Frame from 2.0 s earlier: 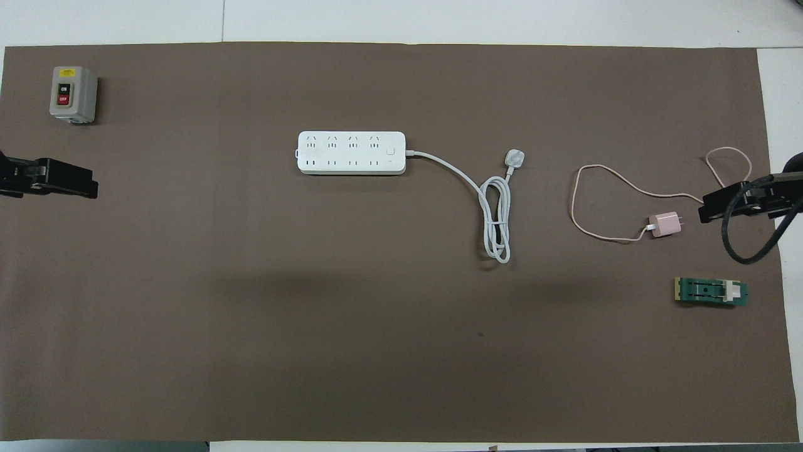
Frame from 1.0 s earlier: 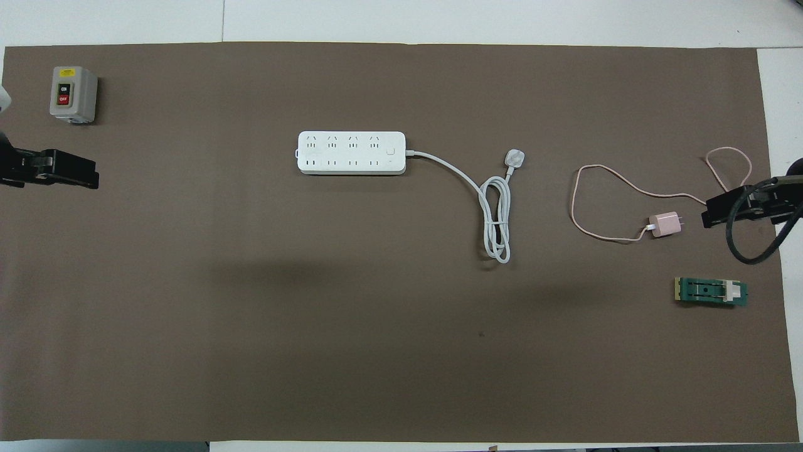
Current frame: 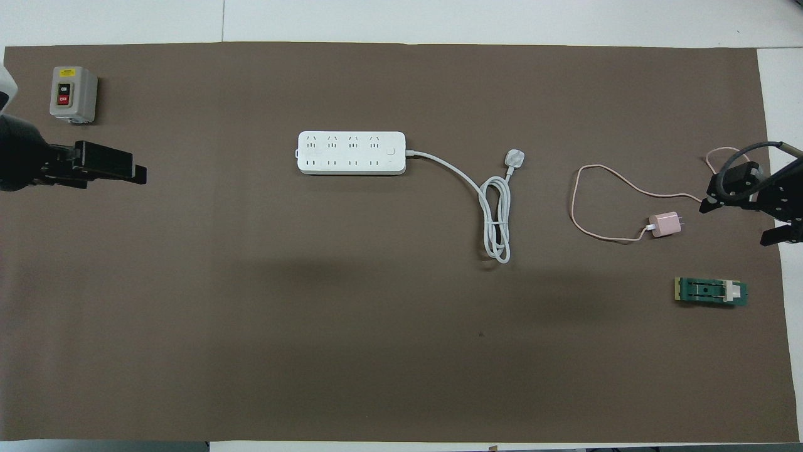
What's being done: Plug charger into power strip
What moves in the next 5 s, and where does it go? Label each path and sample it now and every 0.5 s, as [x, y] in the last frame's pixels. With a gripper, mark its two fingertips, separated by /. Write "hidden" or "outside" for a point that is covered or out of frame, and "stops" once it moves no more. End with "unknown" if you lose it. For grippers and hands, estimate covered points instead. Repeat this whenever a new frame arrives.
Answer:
pink charger with cable: [665, 225] [665, 225] [665, 225] [665, 225] [665, 225] [665, 225] [665, 225] [663, 223] [638, 203] [614, 183] [570, 171]
robot's left gripper: [172, 173]/[123, 181] [239, 146]/[213, 167] [248, 145]/[243, 166] [258, 169]/[267, 184] [290, 210]/[301, 221] [318, 216]/[328, 227] [325, 189]/[332, 201] [330, 181]/[337, 193] stops
robot's right gripper: [756, 241]/[703, 205] [735, 240]/[707, 192] [711, 245]/[695, 197] [693, 239]/[681, 194] [685, 238]/[674, 195] [674, 243]/[663, 201] [671, 248]/[659, 207] [667, 245]/[657, 213] [657, 230]/[651, 209] [629, 198]/[624, 175] [570, 185]/[565, 159]

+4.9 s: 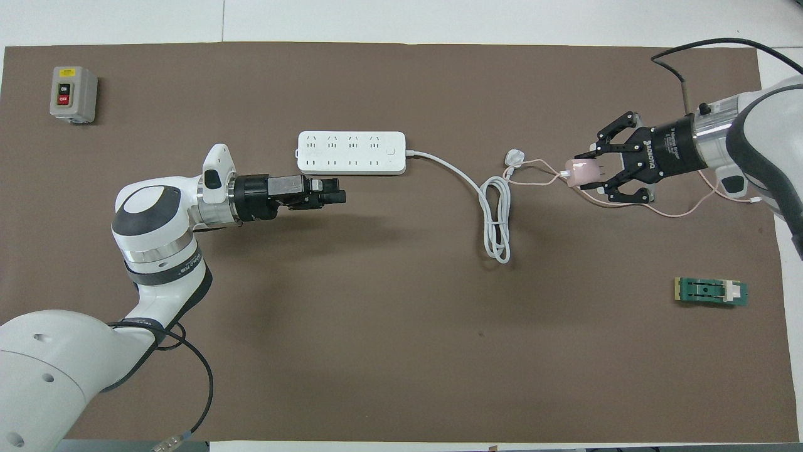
pink charger with cable: [582, 172] [533, 166] [474, 162] [423, 164] [392, 175] [373, 184] [363, 188] [348, 197] stops
robot's right gripper: [586, 187]/[581, 161] [522, 181]/[518, 153] [458, 171]/[459, 143] [413, 182]/[414, 155] [389, 190]/[390, 163] [371, 198]/[371, 171] [361, 204]/[360, 178] [346, 212]/[346, 186] stops

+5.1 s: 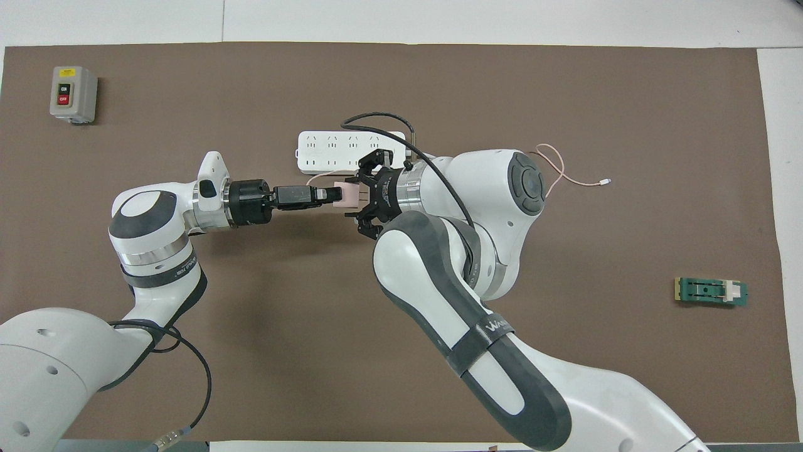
pink charger with cable: [346, 195] [332, 182] [317, 182] [160, 206] [72, 223] [66, 225] [95, 226] [143, 206] [203, 184] [245, 166] [270, 151]
robot's left gripper: [340, 192]/[341, 194] [328, 178]/[328, 180] [264, 181]/[261, 185] [154, 202]/[144, 205] [72, 220]/[54, 221] [67, 220]/[47, 225] [91, 219]/[70, 228] [152, 192]/[135, 207] [215, 160]/[208, 179] [246, 154]/[242, 172] [265, 138]/[266, 155]
robot's right gripper: [348, 211]/[348, 183] [367, 210]/[367, 159] [452, 196]/[435, 146] [568, 198]/[531, 159] [671, 211]/[613, 193] [720, 202]/[656, 199] [734, 202]/[671, 198] [768, 203]/[702, 200] [775, 199]/[708, 197] stops

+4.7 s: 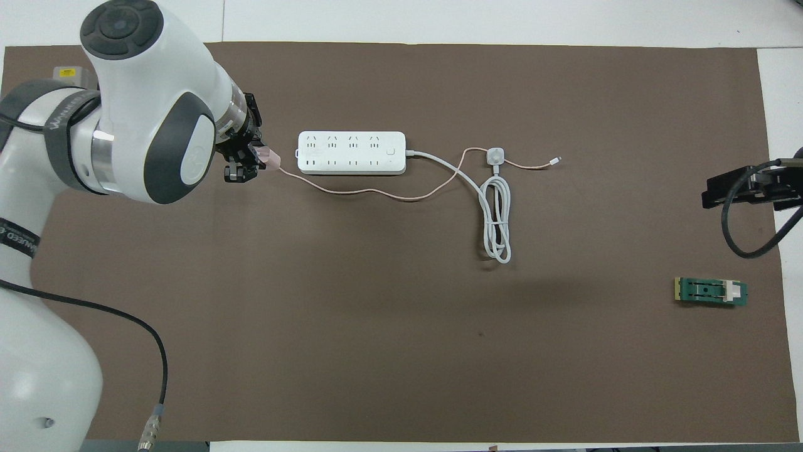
pink charger with cable: [266, 157] [273, 145] [300, 147] [303, 149] [305, 153] [306, 154] stops
robot's left gripper: [260, 147]/[258, 164] [270, 131]/[271, 147] [294, 136]/[295, 151] [298, 139]/[300, 155] [303, 146]/[305, 161] [307, 148]/[308, 163] [304, 146]/[305, 161] [304, 148]/[305, 163] [305, 148]/[306, 163] [306, 149]/[306, 164] [306, 149]/[306, 170]

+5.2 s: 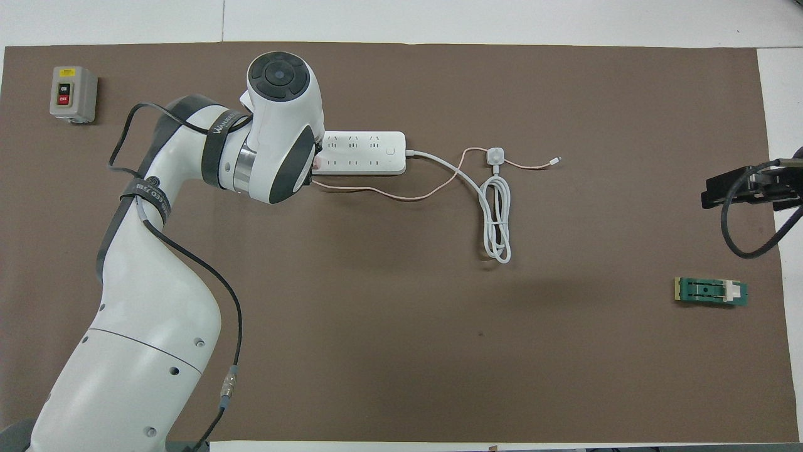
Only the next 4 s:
robot's left gripper: [302, 136]/[301, 174] [251, 113]/[242, 164] [108, 110]/[61, 159] [12, 150]/outside [39, 176]/outside [88, 202]/[19, 207] [106, 203]/[38, 203] [111, 190]/[44, 192] [109, 200]/[41, 203]

